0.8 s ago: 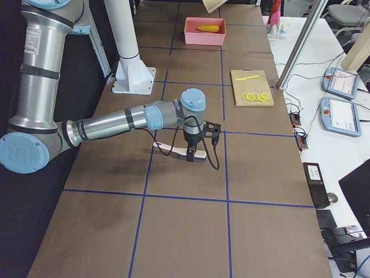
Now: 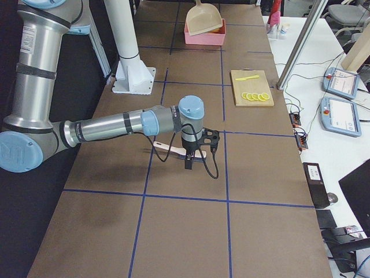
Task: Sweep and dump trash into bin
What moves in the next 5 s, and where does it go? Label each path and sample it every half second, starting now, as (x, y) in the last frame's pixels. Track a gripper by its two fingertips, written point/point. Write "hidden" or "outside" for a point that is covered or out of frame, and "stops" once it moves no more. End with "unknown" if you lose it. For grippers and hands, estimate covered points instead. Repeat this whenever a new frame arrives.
beige dustpan: (203, 17) (199, 34) (195, 49) (194, 55) (193, 61) (193, 63) stops
robot's left gripper: (200, 2)/(196, 4) (197, 22)/(193, 22) (199, 36)/(195, 36) (197, 46)/(192, 45) (197, 50)/(192, 49) (198, 53)/(194, 53) (201, 51)/(191, 50) (199, 37)/(187, 36) (206, 19)/(196, 20) outside/(212, 5) outside
robot's right gripper: (193, 151)/(190, 168) (193, 152)/(189, 169) (193, 152)/(189, 169) (193, 152)/(189, 169) (193, 152)/(189, 169) (193, 152)/(189, 169) (193, 152)/(190, 169) (194, 152)/(191, 169) (194, 154)/(193, 172) (194, 156)/(193, 174) (199, 164)/(199, 184)

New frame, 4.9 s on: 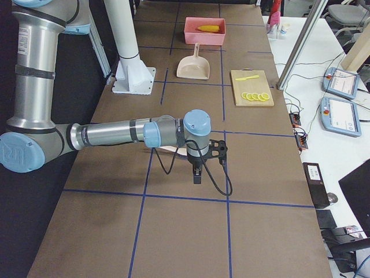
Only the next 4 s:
robot's right gripper: (198, 162)/(198, 181) (200, 176)/(200, 197) (199, 182)/(200, 204) (199, 183)/(199, 205) (198, 184)/(198, 206) (198, 185)/(198, 207) (198, 192)/(197, 214) stops

